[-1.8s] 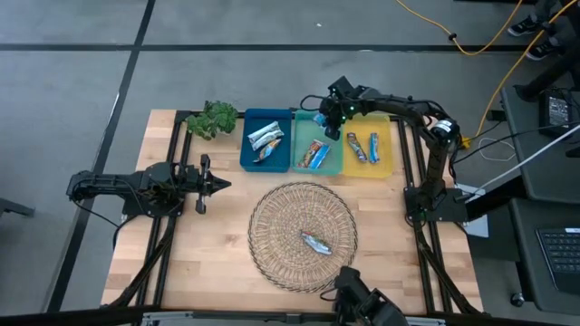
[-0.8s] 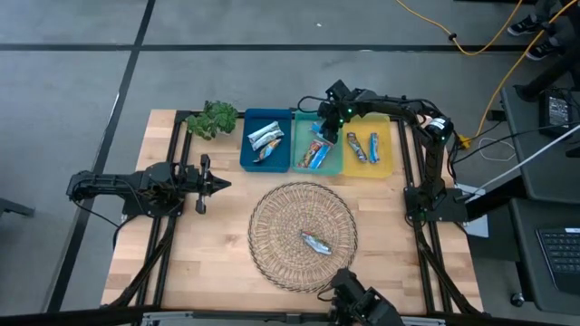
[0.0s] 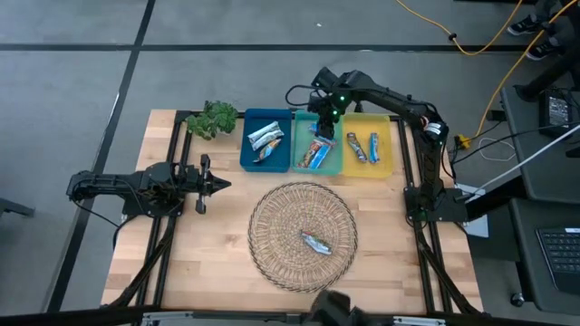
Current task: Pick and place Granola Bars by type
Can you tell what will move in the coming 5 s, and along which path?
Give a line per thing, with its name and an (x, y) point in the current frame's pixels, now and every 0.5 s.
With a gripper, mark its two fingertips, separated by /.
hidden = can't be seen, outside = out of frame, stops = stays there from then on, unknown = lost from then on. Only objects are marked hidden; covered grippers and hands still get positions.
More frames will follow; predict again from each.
red and silver granola bar: (315, 243) (315, 243) (315, 243) (315, 243) (315, 243) (315, 243) (315, 243) (314, 244) (315, 244) (325, 229) (335, 211)
robot's right gripper: (316, 136)/(318, 129) (313, 154)/(315, 144) (330, 178)/(332, 166) (342, 214)/(341, 200) (334, 237)/(333, 224) (323, 252)/(324, 233) (323, 257)/(327, 237) (324, 251)/(326, 240) (326, 249)/(327, 246) (332, 240)/(333, 237) (344, 224)/(344, 221)

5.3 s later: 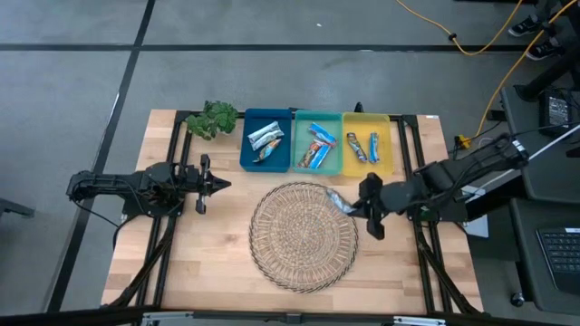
red and silver granola bar: (341, 201) (345, 149) (333, 109) (309, 88) (306, 107) (303, 125) (302, 135) (302, 138) stops
robot's right gripper: (349, 214)/(349, 211) (350, 164)/(351, 160) (337, 126)/(339, 123) (313, 103)/(315, 101) (312, 120)/(314, 118) (311, 131)/(312, 130) (312, 140)/(313, 138) (308, 146)/(311, 143) (307, 143)/(314, 137) (302, 143)/(305, 133) (323, 182)/(321, 179)

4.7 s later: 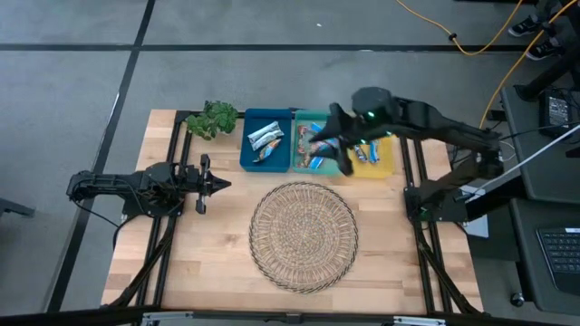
robot's right gripper: (310, 155)/(309, 143) (331, 194)/(330, 193) (375, 201)/(375, 201) (382, 197)/(382, 197) (368, 197)/(368, 197) (360, 189)/(360, 189) stops

